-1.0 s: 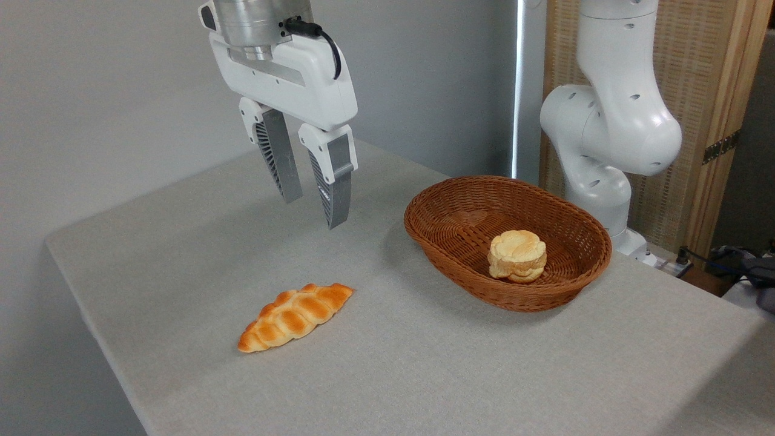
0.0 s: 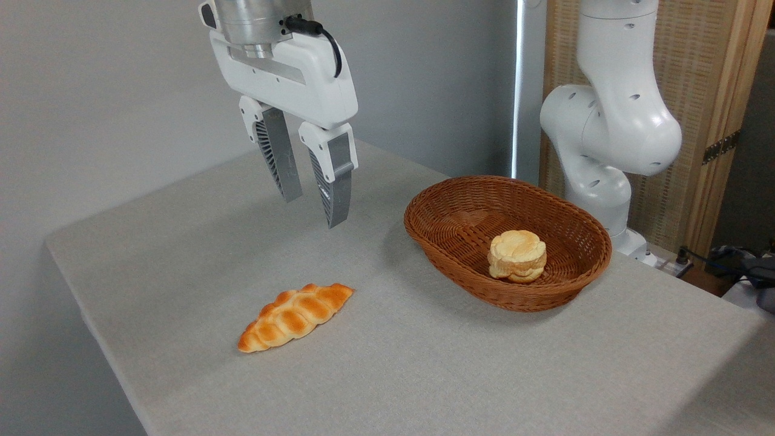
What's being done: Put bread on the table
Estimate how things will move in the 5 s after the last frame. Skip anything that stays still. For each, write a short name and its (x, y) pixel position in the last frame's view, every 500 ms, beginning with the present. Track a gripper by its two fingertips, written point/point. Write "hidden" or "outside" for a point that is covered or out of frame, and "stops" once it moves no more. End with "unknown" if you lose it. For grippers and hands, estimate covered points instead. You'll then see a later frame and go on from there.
robot gripper: (294, 200)/(338, 224) (294, 199)/(338, 224) (294, 199)/(338, 224) (294, 199)/(338, 224) (356, 203)/(396, 229) (418, 207)/(453, 235) (480, 211)/(511, 240) (487, 225)/(517, 250) (495, 240)/(522, 260) (500, 249)/(525, 267) (501, 251)/(522, 268)

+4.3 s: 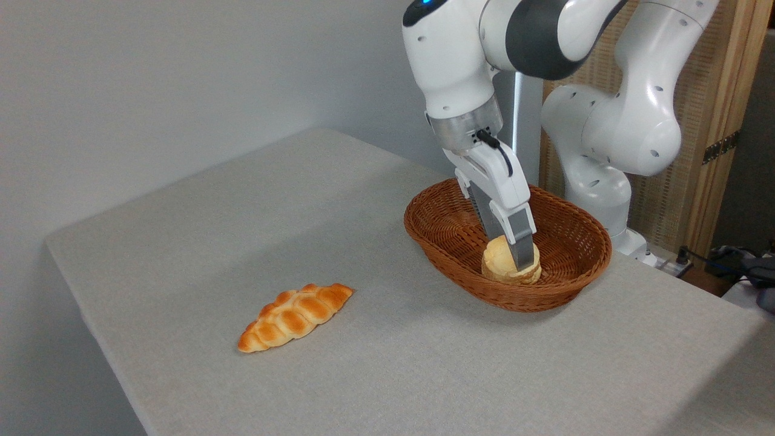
round bread roll: (511, 260) (510, 261) (509, 261) (509, 262) (451, 229) (397, 235) (346, 266) (339, 342) (344, 362) (349, 382) (352, 398)
robot gripper: (500, 248)/(526, 266) (501, 250)/(523, 267) (501, 252)/(521, 268) (501, 253)/(518, 269) (447, 222)/(460, 234) (394, 227)/(409, 241) (343, 256)/(361, 275) (332, 248)/(362, 276) (311, 227)/(346, 254) (290, 206)/(330, 231) (274, 189)/(317, 213)

